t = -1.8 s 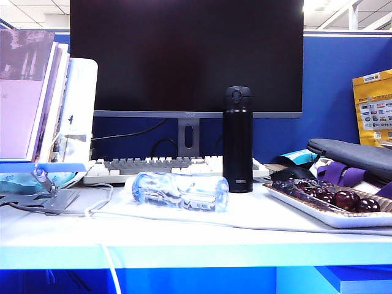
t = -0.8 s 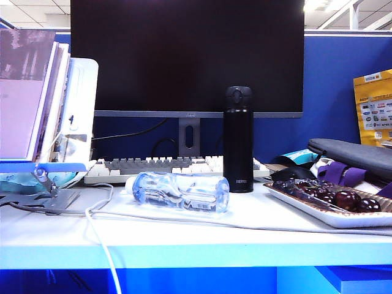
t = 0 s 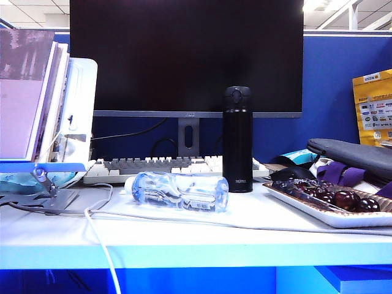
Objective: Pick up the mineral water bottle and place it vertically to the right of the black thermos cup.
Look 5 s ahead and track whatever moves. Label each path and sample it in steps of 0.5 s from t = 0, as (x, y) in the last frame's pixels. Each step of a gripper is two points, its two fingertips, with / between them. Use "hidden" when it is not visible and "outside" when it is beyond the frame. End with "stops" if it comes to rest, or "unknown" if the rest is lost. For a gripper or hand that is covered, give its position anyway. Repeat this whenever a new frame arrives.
clear mineral water bottle: (178, 191) (178, 191) (178, 191) (178, 191) (178, 191) (178, 191) (178, 191) (178, 190) (179, 186) (179, 183) (177, 152)
robot's right gripper: outside outside/(233, 17) (219, 19)/(253, 36) (168, 45)/(201, 52) (133, 126)/(162, 114) (126, 147)/(151, 133) (121, 163)/(146, 150) (122, 183)/(149, 171) (133, 196)/(160, 183) (143, 196)/(160, 187) (133, 140)/(150, 136)

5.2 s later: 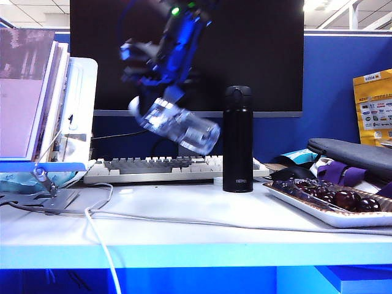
clear mineral water bottle: (176, 124) (202, 27) hidden hidden hidden hidden (274, 30) (274, 76) (277, 109) (274, 133) (274, 150)
robot's right gripper: (142, 116)/(160, 115) (174, 3)/(193, 6) outside outside outside outside (255, 2)/(277, 3) (258, 53)/(279, 56) (266, 82)/(285, 86) (262, 108)/(283, 112) (261, 123)/(281, 127)

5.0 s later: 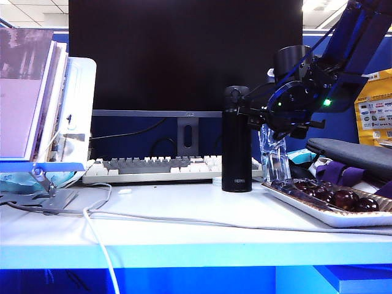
clear mineral water bottle: (274, 150) (269, 148) (269, 148) (268, 148) (267, 147) (266, 147) (267, 148) (266, 149) (268, 149) stops
black thermos cup: (238, 140) (233, 140) stops
robot's right gripper: (261, 123)/(281, 127) (255, 117)/(279, 122) (257, 118)/(274, 121) (254, 117)/(274, 121) (256, 116)/(274, 118) (257, 113)/(274, 118) (257, 115)/(274, 119) (252, 117)/(275, 124) (251, 116)/(276, 122) (252, 107)/(279, 112) (260, 90)/(288, 93)

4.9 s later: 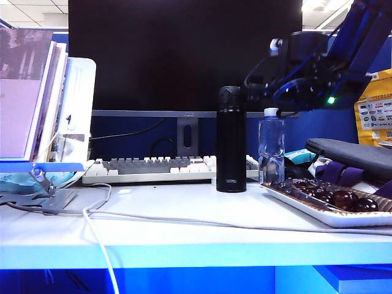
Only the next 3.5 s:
robot's right gripper: (259, 93)/(286, 96) (272, 45)/(301, 48) outside outside outside outside outside outside

